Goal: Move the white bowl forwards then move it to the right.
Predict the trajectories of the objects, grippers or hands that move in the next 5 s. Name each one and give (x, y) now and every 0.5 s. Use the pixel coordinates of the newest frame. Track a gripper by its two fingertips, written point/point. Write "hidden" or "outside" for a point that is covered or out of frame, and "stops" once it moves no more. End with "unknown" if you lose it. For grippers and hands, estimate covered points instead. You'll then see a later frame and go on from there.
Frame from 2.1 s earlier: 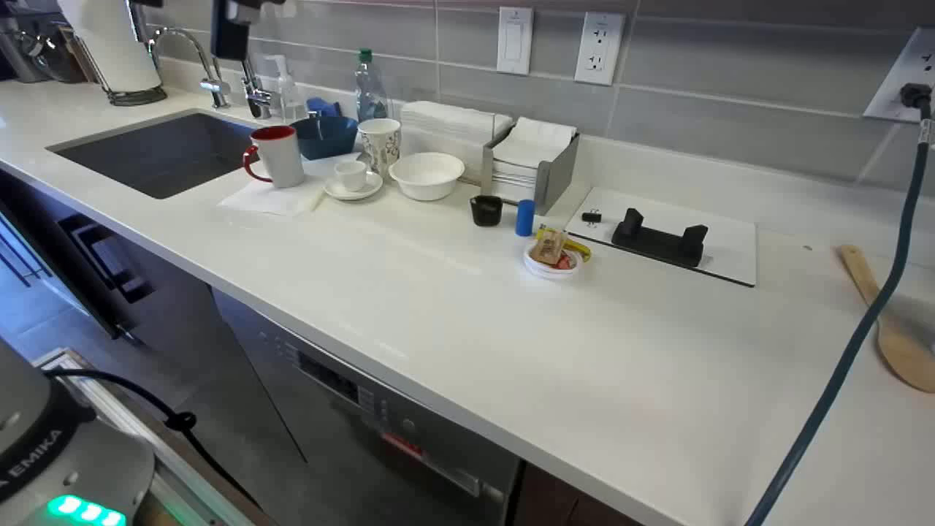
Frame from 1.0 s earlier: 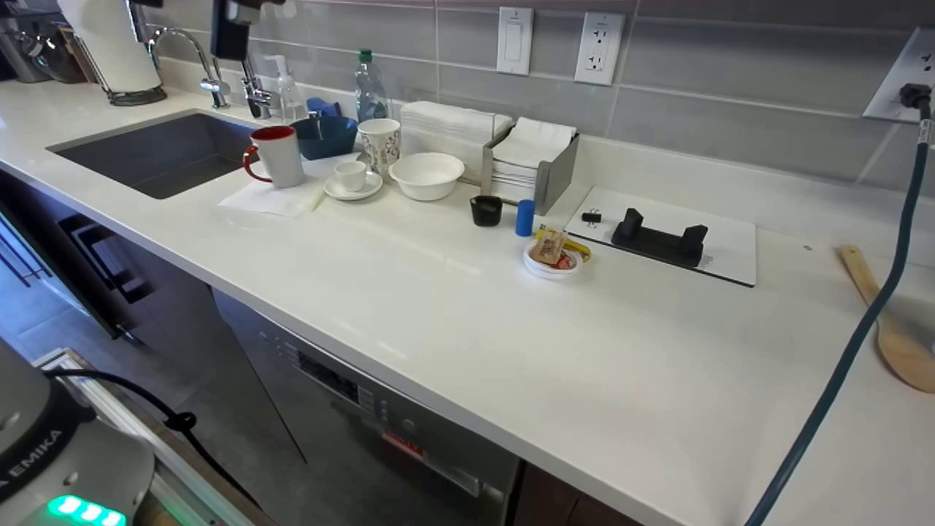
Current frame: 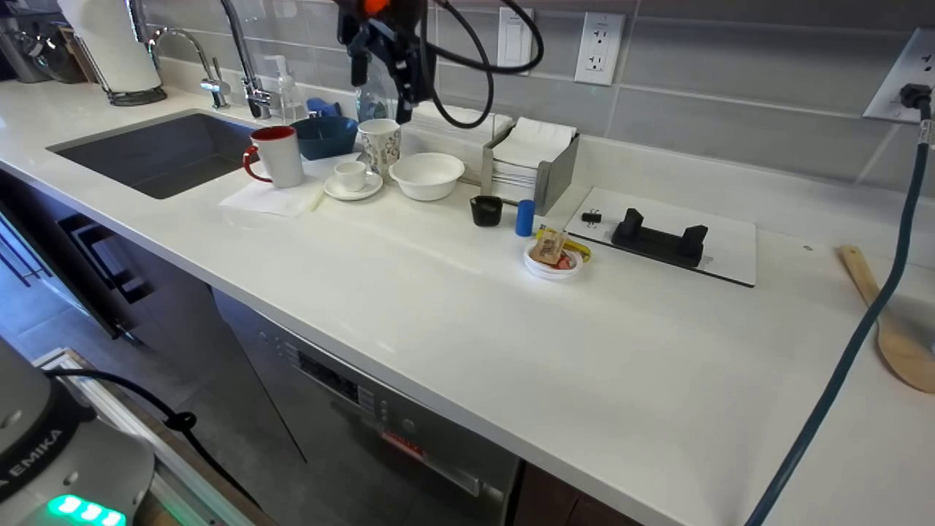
white bowl: (427, 175) (427, 175) (427, 175) (427, 175) (427, 175) (426, 175) (420, 177) (405, 190) (390, 203) (423, 248) (459, 247)
gripper: (403, 122)/(363, 88) (419, 162)/(389, 129) (426, 168)/(398, 136) (440, 189)/(414, 156) (451, 201)/(428, 167) (441, 199)/(427, 178) (434, 193)/(431, 189) (429, 199)/(427, 196) (419, 234)/(417, 231) (462, 283)/(459, 279) (496, 279)/(493, 275)

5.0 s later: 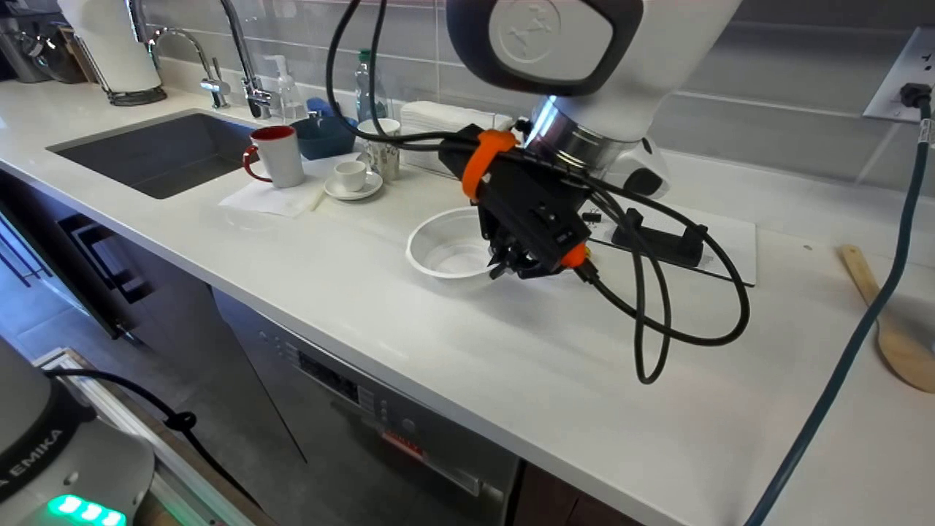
white bowl: (459, 247) (467, 261) (470, 266) (470, 266) (470, 266) (470, 266) (470, 266) (479, 273) (499, 286) (523, 312) (564, 319)
gripper: (496, 279)/(493, 275) (504, 292)/(494, 283) (529, 302)/(491, 271) (511, 242)/(463, 204) (472, 210)/(436, 184) (471, 232)/(441, 213) (476, 250)/(450, 233) (467, 256)/(456, 249) (473, 265)/(471, 264) (494, 292)/(491, 290) (529, 297)/(526, 296)

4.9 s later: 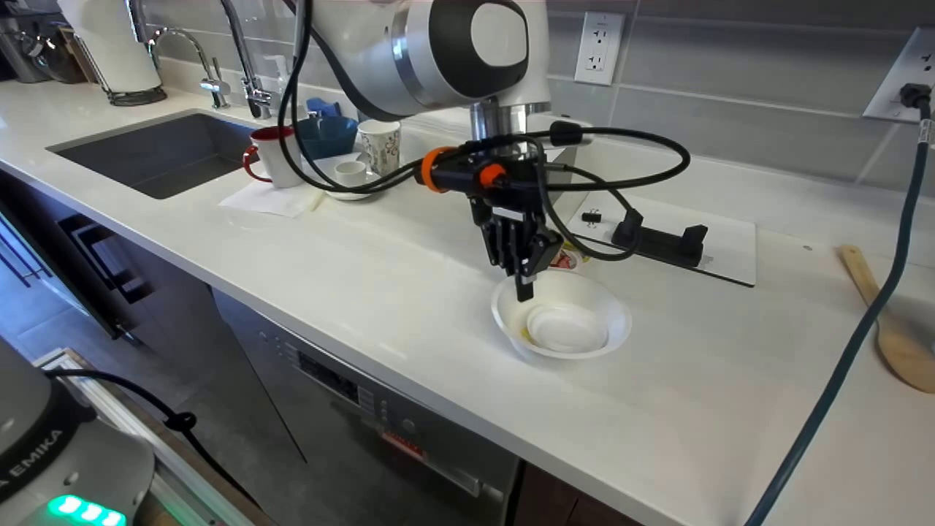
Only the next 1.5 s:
white bowl: (561, 317) (580, 334) stops
gripper: (525, 297)/(522, 296) (546, 307)/(539, 303) (551, 303)/(518, 289) (513, 245)/(467, 230)

